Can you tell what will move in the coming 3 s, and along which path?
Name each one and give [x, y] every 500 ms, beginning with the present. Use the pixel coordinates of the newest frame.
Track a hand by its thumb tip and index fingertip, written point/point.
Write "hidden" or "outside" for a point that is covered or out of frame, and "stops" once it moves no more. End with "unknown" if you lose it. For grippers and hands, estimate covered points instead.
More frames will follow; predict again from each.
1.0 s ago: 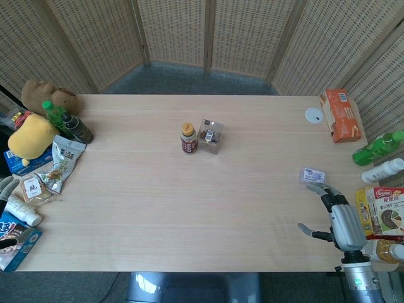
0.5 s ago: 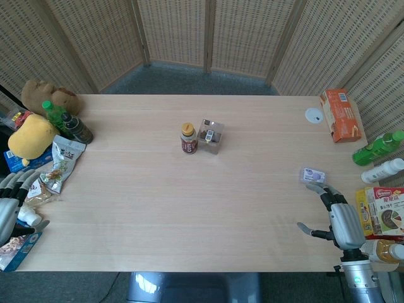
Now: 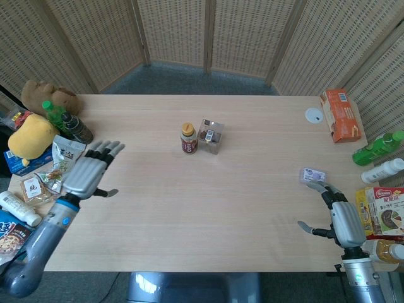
left robot hand: [118, 191]/[124, 145] [154, 173]/[168, 133] [175, 161]/[189, 121] [186, 156]/[196, 122] [190, 147]/[192, 132] [187, 144]/[192, 126] [193, 132]/[198, 112]
right robot hand: [298, 222]/[307, 184] [301, 219]/[310, 182] [304, 218]/[314, 180] [309, 214]/[321, 177] [310, 214]/[323, 177] [308, 215]/[321, 178] [305, 218]/[316, 181]

